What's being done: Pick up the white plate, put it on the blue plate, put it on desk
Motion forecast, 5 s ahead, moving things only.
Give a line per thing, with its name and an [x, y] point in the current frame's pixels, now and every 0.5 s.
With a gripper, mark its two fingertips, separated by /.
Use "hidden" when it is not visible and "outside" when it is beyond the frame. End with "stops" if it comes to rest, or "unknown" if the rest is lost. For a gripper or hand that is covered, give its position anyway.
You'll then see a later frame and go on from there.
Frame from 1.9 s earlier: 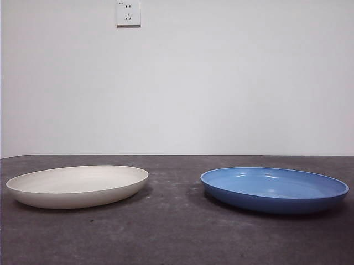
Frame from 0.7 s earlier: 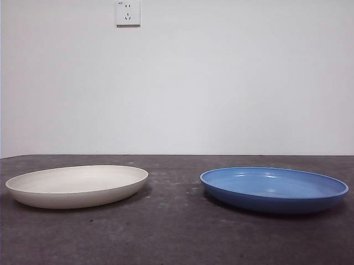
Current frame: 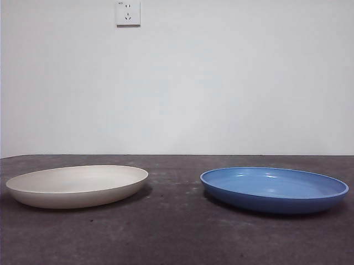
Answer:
white plate: [77, 187] [77, 187] [77, 187] [77, 187] [77, 187] [77, 187] [77, 187] [77, 187] [77, 187] [79, 187] [84, 184]
left gripper: outside outside outside [6, 6]/[0, 17] [18, 48]/[0, 60] [33, 112]/[0, 122] [45, 159]/[2, 168] [48, 177]/[3, 183] [40, 182]/[7, 186] [30, 185]/[16, 187] [30, 180]/[25, 181]

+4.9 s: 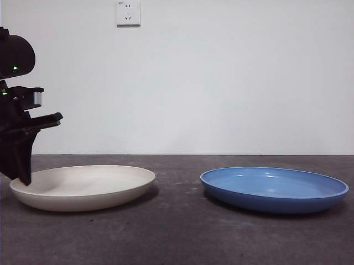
white plate: [82, 188] [96, 152] [133, 113] [190, 97] [246, 112] [270, 153] [274, 171] [274, 175] [273, 182] stops
left gripper: [28, 185]/[23, 186] [43, 142]/[38, 144] [81, 104]/[76, 105] [132, 92]/[128, 94] [182, 108]/[178, 110] [205, 143]/[202, 145] [209, 159]/[205, 161] [209, 164]/[205, 165] [222, 165]/[202, 173] [226, 127]/[202, 138] outside

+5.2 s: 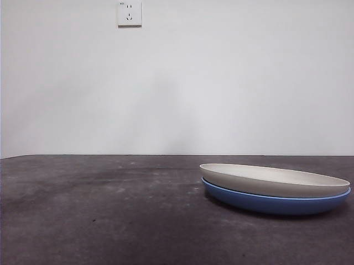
white plate: [273, 183] [273, 183] [273, 183] [273, 183] [273, 183] [273, 183] [273, 183] [273, 183] [273, 183] [271, 184] [267, 175]
blue plate: [274, 190] [274, 190] [274, 190] [274, 190] [274, 190] [274, 190] [274, 190] [274, 190] [274, 190] [273, 191] [270, 182]
left gripper: outside outside [65, 0]/[50, 20] [65, 0]/[48, 35] stops
right gripper: outside outside outside outside [340, 78]/[353, 85] [320, 130]/[353, 137] [312, 162]/[353, 169] [310, 178]/[339, 183] [312, 184]/[327, 188] [314, 185]/[321, 190] [311, 171]/[318, 176]

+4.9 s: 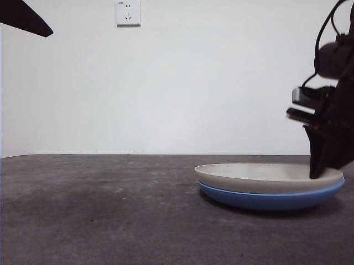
white plate: [269, 181] [256, 131] [224, 124] [188, 135] [177, 180] [178, 185] [181, 187] stops
blue plate: [271, 188] [259, 138] [226, 132] [191, 143] [181, 189] [181, 193] [183, 197] stops
right gripper: [313, 178]/[319, 183] [302, 123]/[308, 127] [273, 115]/[279, 119] [241, 125]/[246, 129] [232, 167]/[238, 171] [232, 180]/[242, 184] [232, 173]/[257, 178] [247, 104]/[272, 112] [286, 31]/[309, 45] outside outside

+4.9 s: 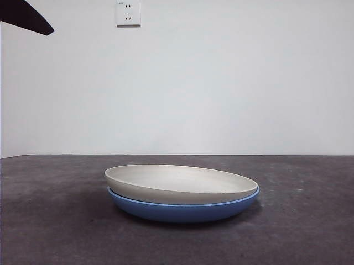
left gripper: [68, 0]/[51, 33] [64, 7]/[55, 23] [61, 11]/[57, 17] [61, 10]/[57, 16] outside outside outside outside outside outside outside

